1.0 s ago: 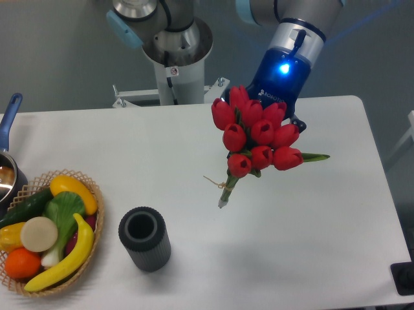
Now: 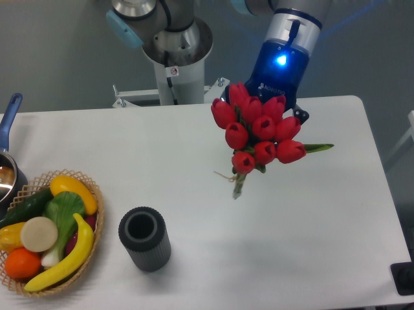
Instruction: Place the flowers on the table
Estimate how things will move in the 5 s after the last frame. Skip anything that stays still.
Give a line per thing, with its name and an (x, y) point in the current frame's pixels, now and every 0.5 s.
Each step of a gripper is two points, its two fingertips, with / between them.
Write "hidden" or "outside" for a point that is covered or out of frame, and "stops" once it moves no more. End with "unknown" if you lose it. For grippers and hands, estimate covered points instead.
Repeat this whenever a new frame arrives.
red tulip bouquet: (258, 134) (259, 137) (241, 165) (236, 178) (235, 192) (232, 207) (231, 212) (230, 216) (228, 218) stops
gripper: (256, 162)/(235, 154) (264, 157)/(243, 153) (257, 170)/(238, 167) (254, 176)/(238, 172) (254, 182)/(240, 177) (246, 205)/(234, 198) (247, 212)/(233, 204) (246, 214)/(232, 206) (256, 215)/(227, 198) (260, 198)/(225, 184) (286, 143)/(251, 126)

